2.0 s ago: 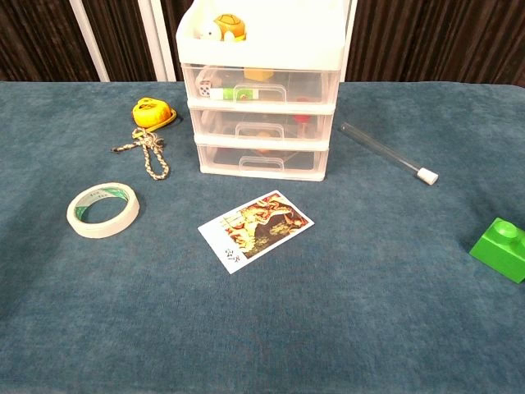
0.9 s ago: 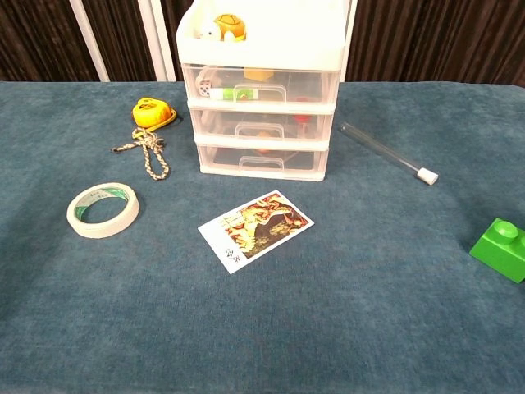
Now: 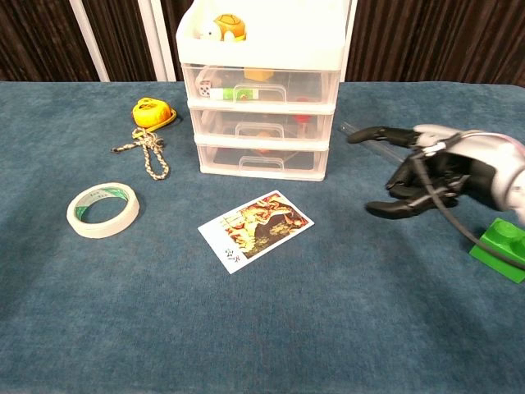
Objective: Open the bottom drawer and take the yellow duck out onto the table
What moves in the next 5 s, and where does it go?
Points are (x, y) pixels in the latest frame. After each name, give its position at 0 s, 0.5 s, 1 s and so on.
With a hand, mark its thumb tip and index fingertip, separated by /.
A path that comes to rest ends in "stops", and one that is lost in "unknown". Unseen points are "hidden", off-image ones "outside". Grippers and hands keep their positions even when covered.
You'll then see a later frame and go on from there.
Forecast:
yellow duck: (263, 142) (263, 142) (263, 142) (263, 142) (263, 142) (263, 142) (263, 142) (263, 142) (262, 142) (258, 144) (254, 148)
clear plastic drawer: (264, 144) (264, 144) (264, 144) (264, 144) (264, 144) (264, 144) (264, 144) (264, 144) (263, 144) (259, 146) (255, 151)
picture postcard: (256, 231) (256, 231) (255, 231) (251, 220) (239, 218) (234, 216) (227, 218) (226, 214) (223, 211) (221, 209) (210, 231)
robot hand: (367, 207)/(349, 140) (284, 206)/(280, 163) (272, 199)/(270, 167) (263, 194)/(264, 167) (254, 194)/(258, 167) (249, 193)/(254, 167) (242, 195)/(248, 168) (236, 196)/(244, 168) (233, 196)/(240, 168) (231, 198)/(235, 171) (223, 207)/(218, 187)

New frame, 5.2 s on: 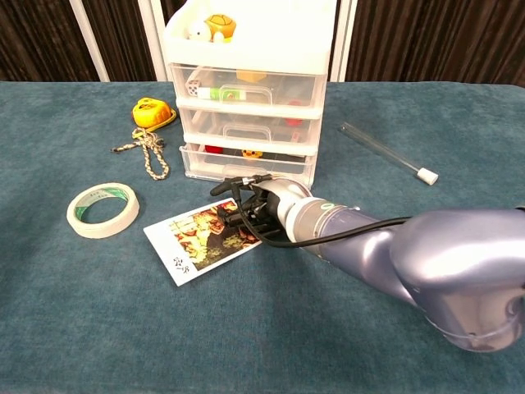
yellow duck: (252, 150) (252, 150) (252, 150) (252, 150) (252, 150) (252, 151) (248, 161) (246, 167) (246, 177) (244, 187) (244, 191)
clear plastic drawer: (253, 153) (253, 153) (253, 153) (253, 153) (253, 153) (253, 154) (249, 163) (248, 167) (247, 177) (245, 186) (244, 190)
picture postcard: (205, 240) (212, 250) (212, 250) (212, 250) (212, 250) (212, 250) (212, 250) (212, 250) (213, 254) (213, 260) (213, 261)
robot hand: (220, 210)/(212, 194) (231, 205)/(221, 186) (252, 174)/(242, 147) (270, 176)/(261, 149) (266, 187)/(258, 158) (254, 190)/(248, 162) (250, 193)/(239, 175) (252, 199)/(239, 183) (255, 209)/(240, 194) (255, 216)/(240, 202) (258, 220)/(241, 195)

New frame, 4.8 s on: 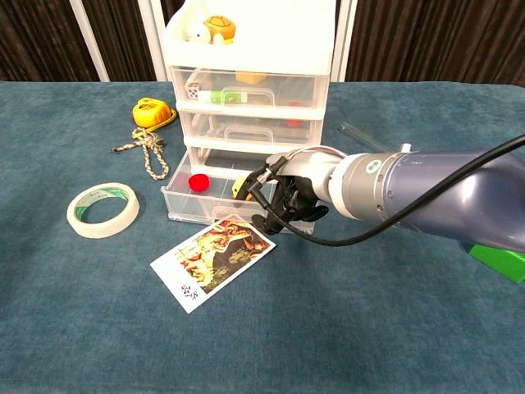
robot hand: (254, 218)/(239, 203) (262, 224)/(244, 183) (258, 164)/(244, 118) (255, 158)/(228, 116) (259, 182)/(220, 145) (263, 199)/(219, 169) (263, 202)/(226, 179) (261, 200)/(233, 183) (255, 201)/(236, 188) (254, 202)/(236, 189) (256, 193)/(237, 180)

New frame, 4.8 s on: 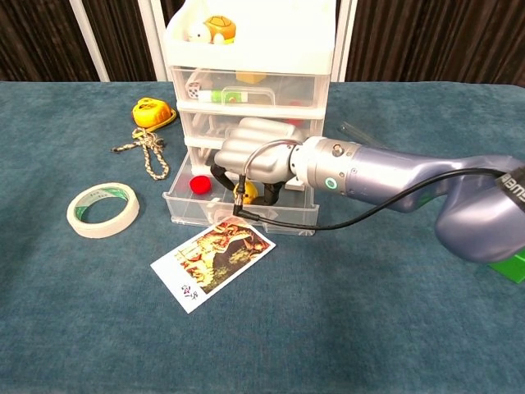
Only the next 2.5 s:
yellow duck: (245, 192) (250, 169) (313, 157) (346, 190) (357, 203) (358, 206)
robot hand: (253, 201)/(235, 189) (260, 180)/(240, 166) (324, 169)/(299, 153) (357, 199)/(334, 186) (368, 214)/(329, 192) (393, 191)/(337, 152)

